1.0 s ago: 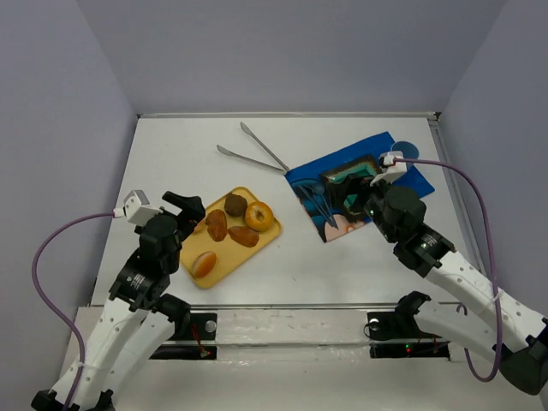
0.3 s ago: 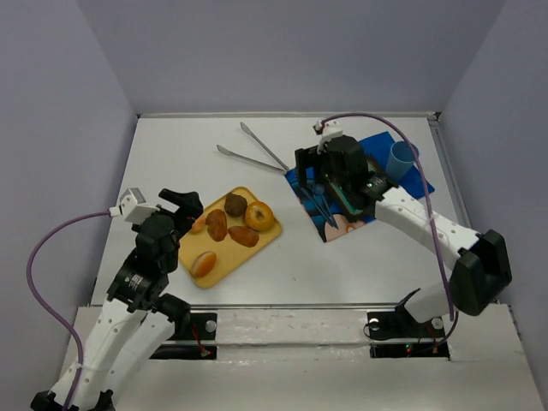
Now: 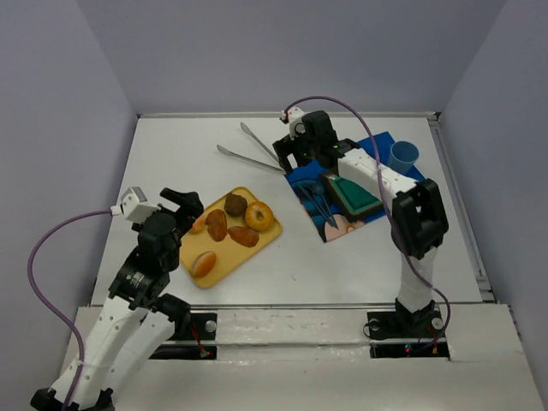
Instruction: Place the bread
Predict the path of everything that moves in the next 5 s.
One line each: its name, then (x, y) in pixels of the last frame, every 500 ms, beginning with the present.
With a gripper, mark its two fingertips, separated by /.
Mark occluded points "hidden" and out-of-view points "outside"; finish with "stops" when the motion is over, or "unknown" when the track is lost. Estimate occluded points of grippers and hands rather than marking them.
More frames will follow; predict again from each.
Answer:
metal tongs: (253, 152) (253, 152) (255, 153) (258, 154) (267, 155) (282, 162) (293, 202) (297, 216) (294, 218) (306, 204) (333, 181)
orange bagel: (259, 216) (259, 216) (259, 216) (259, 216) (259, 216) (259, 216) (259, 216) (259, 216) (259, 215) (275, 195) (307, 162)
robot's left gripper: (174, 212)/(194, 193) (169, 213)/(190, 192) (165, 215)/(185, 193) (164, 217)/(183, 195) (162, 217)/(180, 195) (164, 215)/(181, 195) (169, 214)/(187, 194) stops
robot's right gripper: (280, 165)/(301, 149) (269, 171)/(284, 154) (262, 170)/(276, 155) (265, 166)/(270, 161) (268, 145)/(271, 142) (292, 174)/(297, 170) (306, 215)/(315, 209) (302, 225)/(314, 221) (300, 227)/(307, 224) (304, 213)/(310, 210) (338, 186)/(346, 186)

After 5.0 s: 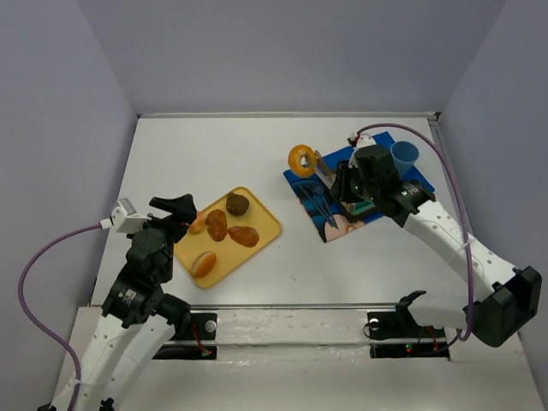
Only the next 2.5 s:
metal tongs: (330, 180) (369, 193) (371, 194) (352, 157) (270, 141) (256, 148)
orange bagel: (302, 161) (356, 173) (359, 178) (359, 179) hidden (359, 179)
robot's right gripper: (333, 189)/(341, 188) (371, 198)/(380, 200) (372, 201)/(388, 204) (351, 169)/(363, 169) (270, 149)/(282, 145) (254, 158)/(273, 150)

